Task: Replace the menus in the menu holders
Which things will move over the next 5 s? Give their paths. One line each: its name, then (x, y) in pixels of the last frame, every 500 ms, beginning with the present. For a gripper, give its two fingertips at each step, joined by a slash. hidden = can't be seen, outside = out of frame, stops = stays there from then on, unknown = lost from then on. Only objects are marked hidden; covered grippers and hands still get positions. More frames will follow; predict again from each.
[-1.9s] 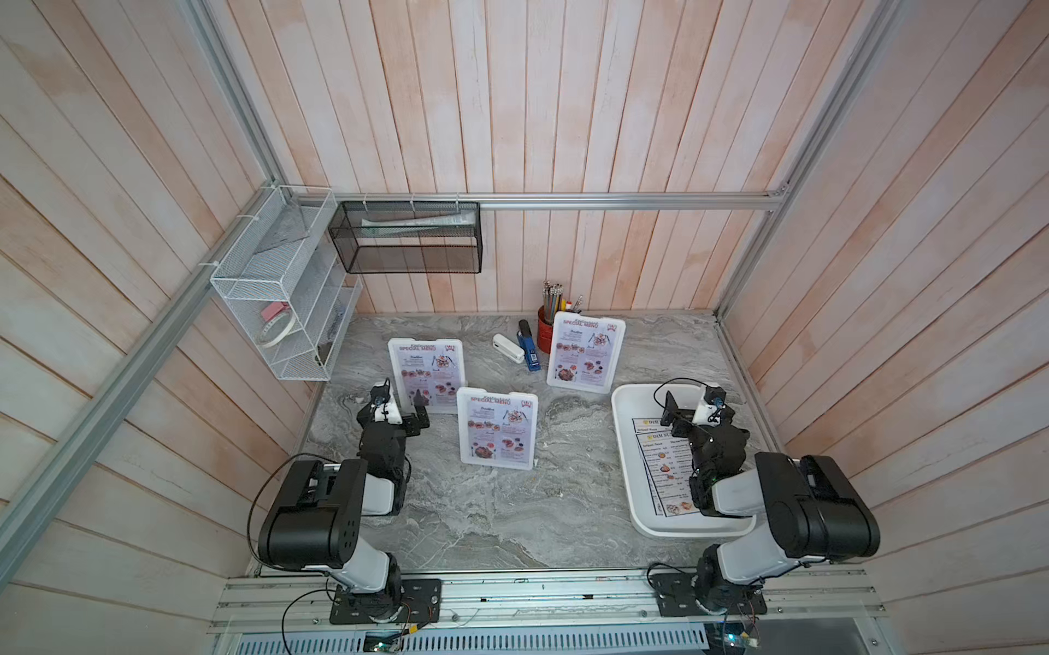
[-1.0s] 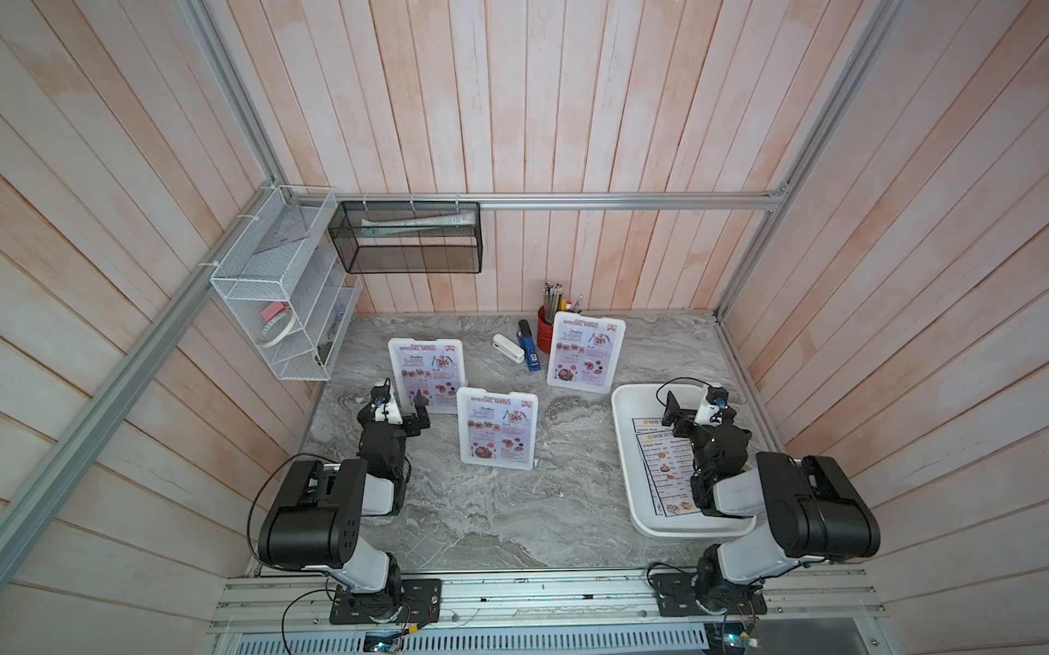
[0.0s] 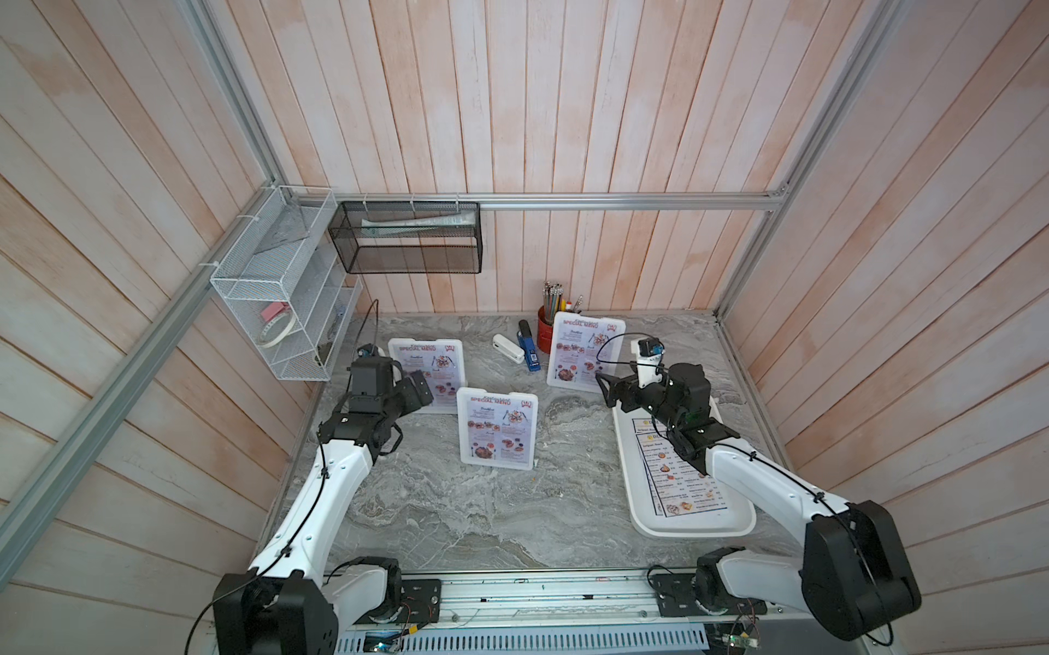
white menu holder: (497, 429) (497, 429) (500, 421) (515, 402) (518, 398) stops
lavender menu sheet: (498, 431) (498, 431) (502, 423) (515, 402) (518, 398) stops
robot's left gripper: (386, 399)/(425, 383) (430, 464)/(468, 450) (453, 446)/(490, 434) (485, 419)/(520, 412) (460, 437)/(497, 430) (438, 440)/(475, 431) stops
robot's right gripper: (598, 375)/(629, 365) (580, 377)/(608, 366) (576, 387)/(603, 376) (569, 372)/(593, 362) (538, 349)/(545, 345) (518, 350)/(521, 347) (516, 363)/(521, 359) stops

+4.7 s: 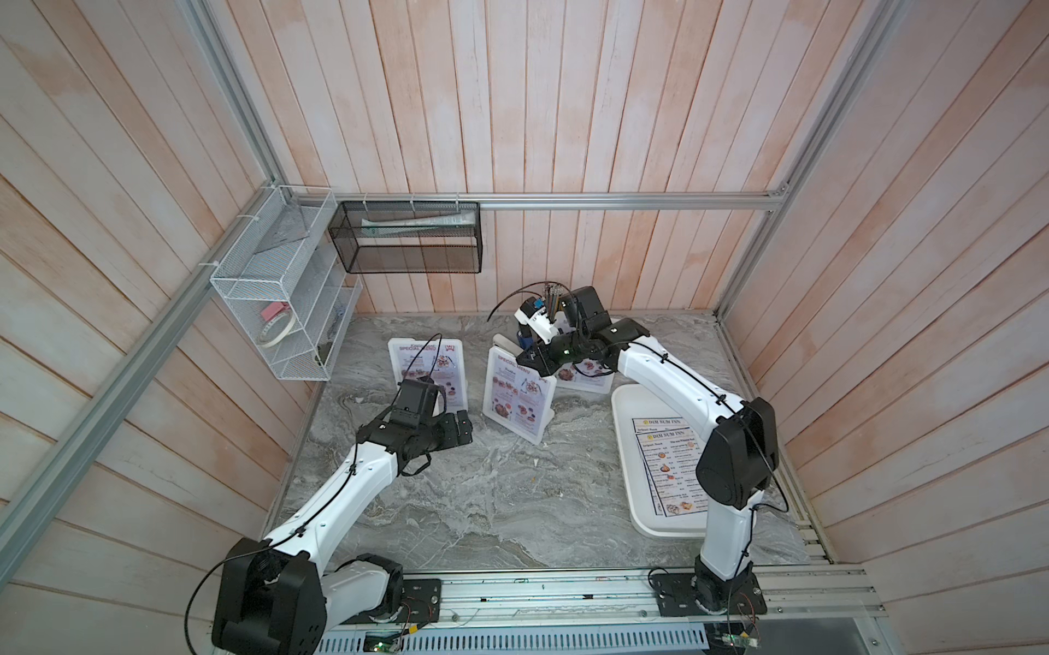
lavender menu sheet: (520, 396) (523, 392) (525, 388) (530, 361) (520, 341) (486, 394) (484, 482) (488, 509) stops
robot's left gripper: (433, 436)/(471, 427) (432, 436)/(471, 427) (430, 438)/(469, 429) (427, 430)/(466, 421) (416, 417)/(457, 407) (380, 421)/(419, 401) (369, 427)/(408, 405) (366, 432)/(405, 410) (411, 429)/(450, 413) (484, 451)/(524, 447) (508, 462)/(548, 462)
robot's right gripper: (516, 361)/(517, 361) (518, 360)/(518, 359) (524, 350)/(524, 350) (528, 334)/(528, 334) (538, 300)/(538, 300) (478, 415)/(478, 415) (490, 436)/(490, 436) (480, 458)/(482, 455) (484, 430)/(492, 414) (592, 416)/(611, 412) (670, 423)/(695, 435)

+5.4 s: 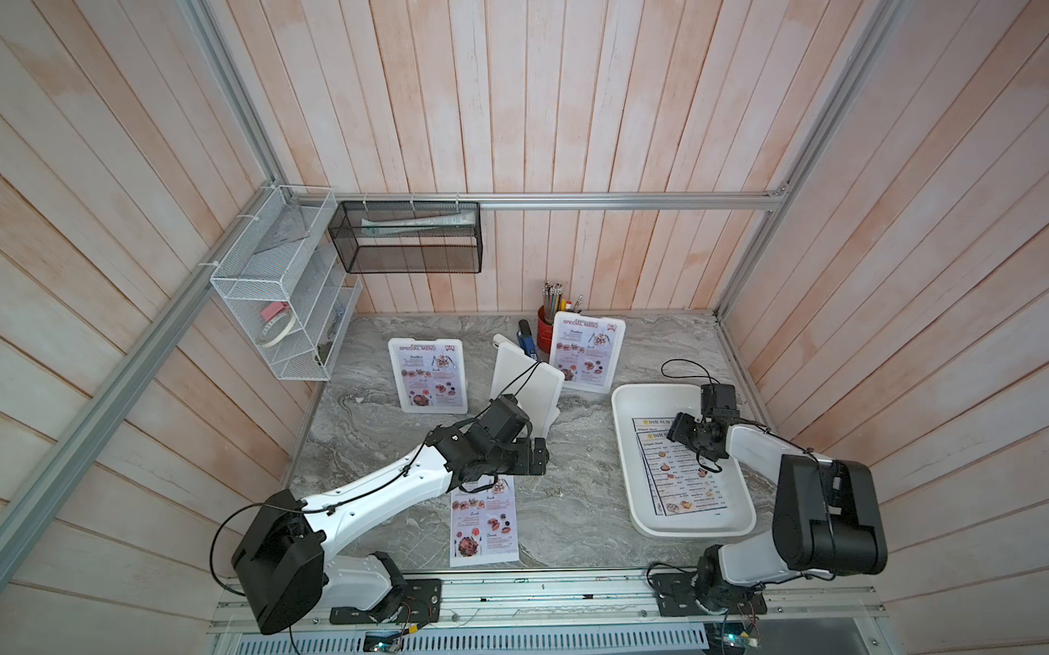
white dark-bordered menu sheet: (680, 463) (680, 463) (669, 468) (667, 468) (659, 465) (652, 463) stops
white dark-bordered menu sheet: (674, 465) (674, 465) (664, 470) (662, 470) (657, 467) (652, 465) stops
robot's left gripper: (507, 458)/(548, 458) (511, 451)/(552, 452) (519, 449)/(560, 452) (552, 464)/(591, 475) (582, 464)/(617, 474) (605, 457)/(629, 465) (614, 450)/(629, 454) stops
robot's right gripper: (673, 432)/(698, 445) (675, 430)/(699, 444) (661, 428)/(680, 443) (671, 437)/(693, 452) (661, 444)/(681, 458) (652, 443)/(671, 456) (645, 443)/(661, 455) stops

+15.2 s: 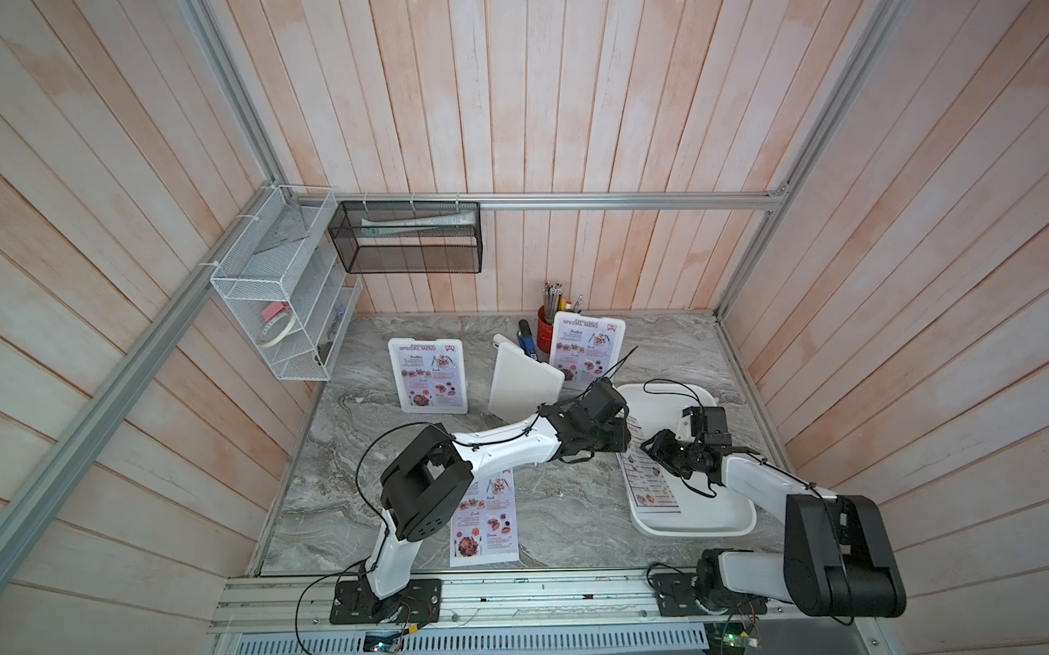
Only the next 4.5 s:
white dark-bordered menu sheet: (643, 462) (643, 462) (643, 462) (643, 462) (643, 462) (643, 462) (643, 462) (644, 455) (646, 447) (615, 412)
robot's left gripper: (615, 437)/(631, 437) (615, 437)/(631, 437) (616, 436)/(632, 436) (618, 435)/(634, 435) (616, 437)/(632, 437) (620, 438)/(632, 438) (624, 437)/(626, 437) (629, 437)/(629, 437) (633, 414)/(633, 414) (610, 385)/(610, 385)
robot's right gripper: (643, 447)/(655, 456) (643, 447)/(655, 456) (643, 447)/(654, 456) (643, 447)/(654, 456) (643, 447)/(654, 456) (643, 447)/(654, 456) (643, 447)/(654, 456) (647, 445)/(663, 457) (661, 433)/(676, 444) (635, 436)/(646, 444)

